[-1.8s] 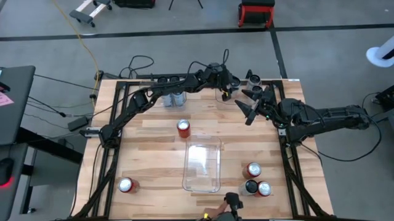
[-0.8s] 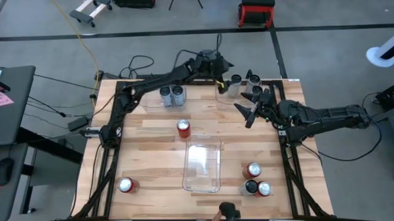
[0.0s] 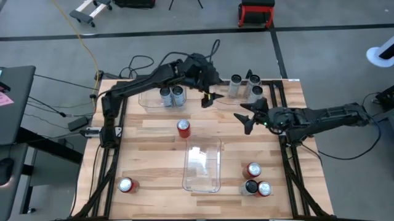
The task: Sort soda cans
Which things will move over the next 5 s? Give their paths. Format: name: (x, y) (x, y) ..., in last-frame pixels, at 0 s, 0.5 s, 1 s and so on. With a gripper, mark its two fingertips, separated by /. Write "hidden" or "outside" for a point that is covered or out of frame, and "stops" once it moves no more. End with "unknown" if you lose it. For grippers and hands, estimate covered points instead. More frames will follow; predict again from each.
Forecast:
robot's left gripper: (222, 84)/(223, 97) (215, 106)/(213, 118) (193, 111)/(194, 123) (182, 123)/(183, 134) (182, 127)/(183, 139) (182, 128)/(183, 139) (182, 124)/(183, 135) (181, 123)/(182, 134) (183, 121)/(184, 132) stops
robot's right gripper: (234, 114)/(240, 105) (232, 132)/(236, 121) (240, 150)/(240, 138) (254, 172)/(249, 160) (248, 180)/(246, 166) (248, 190)/(250, 176) (247, 195)/(253, 181) (248, 189)/(256, 176) (249, 183)/(257, 171) (247, 189)/(256, 173) (247, 196)/(255, 179)

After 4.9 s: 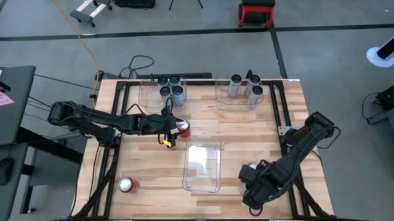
silver can with black top: (248, 188) (248, 188) (248, 188) (248, 188) hidden hidden hidden (240, 92) (242, 94) stops
robot's left gripper: (183, 121)/(185, 132) (183, 121)/(185, 132) (184, 121)/(185, 131) (184, 121)/(186, 131) (175, 116)/(177, 126) (172, 116)/(175, 126) (171, 116)/(174, 126) (167, 116)/(171, 125) stops
robot's right gripper: (247, 195)/(255, 178) (247, 194)/(256, 177) (248, 194)/(256, 177) (249, 190)/(254, 180) (245, 183)/(248, 171) (236, 148)/(240, 137) (236, 101)/(243, 94) (241, 93)/(248, 87) (241, 97)/(248, 92) (240, 100)/(248, 92) (240, 96)/(250, 88)

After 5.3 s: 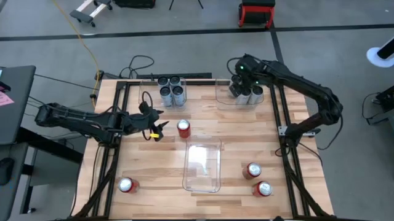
robot's left gripper: (164, 112)/(169, 121) (164, 110)/(169, 119) (162, 111)/(168, 119) (162, 111)/(168, 120) (163, 112)/(168, 120) (163, 111)/(168, 120) (163, 111)/(169, 120) (163, 112)/(168, 120) (167, 115)/(171, 125) (175, 124)/(176, 134) (178, 128)/(179, 138)
robot's right gripper: (234, 87)/(244, 79) (218, 85)/(220, 83) (221, 85)/(221, 85) (229, 85)/(229, 85) (234, 86)/(234, 86) (233, 89)/(233, 89) (228, 87)/(228, 87) (234, 90)/(234, 90) (224, 90)/(224, 90) (229, 104)/(233, 97) (241, 142)/(243, 132)

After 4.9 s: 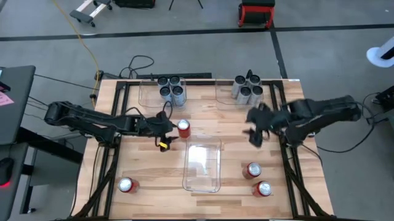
red soda can: (183, 128) (183, 128) (183, 128) (183, 127) (185, 129) (192, 138) (198, 147) (199, 148) (197, 144) stops
robot's left gripper: (177, 127)/(179, 137) (181, 122)/(182, 133) (183, 118)/(185, 133) (184, 120)/(187, 133) (182, 117)/(185, 128) (184, 127)/(183, 139) (198, 139)/(197, 152) (204, 142)/(205, 154) (198, 136)/(201, 147) (197, 136)/(199, 150) (198, 136)/(199, 150)
robot's right gripper: (242, 132)/(245, 122) (238, 166)/(239, 154) (231, 151)/(233, 140) (230, 146)/(233, 135) (231, 149)/(233, 138) (229, 145)/(232, 133) (228, 142)/(231, 131) (231, 145)/(233, 134) (231, 146)/(233, 135) (230, 141)/(234, 130) (238, 140)/(242, 130)

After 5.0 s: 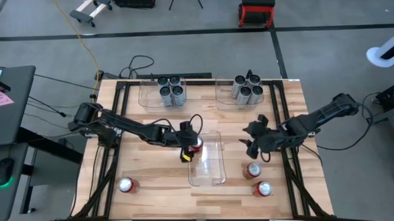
robot's left gripper: (198, 136)/(199, 150) (194, 127)/(196, 142) (188, 125)/(191, 141) (183, 121)/(187, 135) (182, 116)/(185, 130) (180, 108)/(184, 122) (179, 107)/(185, 121) (180, 107)/(186, 121) (179, 110)/(185, 124) stops
robot's right gripper: (238, 140)/(242, 130) (247, 155)/(251, 147) (253, 163)/(260, 156) (253, 172)/(261, 165) (236, 165)/(244, 158) (237, 162)/(245, 154) (248, 174)/(255, 165) (250, 180)/(259, 168) (247, 176)/(256, 162) (249, 176)/(258, 161) (251, 178)/(257, 166)

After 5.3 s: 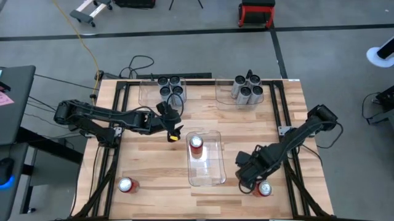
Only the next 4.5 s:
red soda can: hidden (230, 159) (216, 145) (212, 142) stops
robot's left gripper: (178, 111)/(183, 125) (175, 112)/(181, 126) (175, 114)/(180, 127) (174, 114)/(179, 127) (174, 114)/(179, 127) (171, 118)/(174, 133) (155, 132)/(158, 148) (149, 148)/(151, 163) (158, 156)/(158, 174) (140, 177)/(134, 194)
robot's right gripper: (247, 176)/(253, 164) (235, 162)/(239, 149) (221, 148)/(223, 135) (217, 146)/(217, 134) (212, 149)/(212, 132) (210, 145)/(214, 129) (217, 149)/(224, 132) (220, 153)/(228, 136) (208, 160)/(217, 145) (200, 169)/(208, 152)

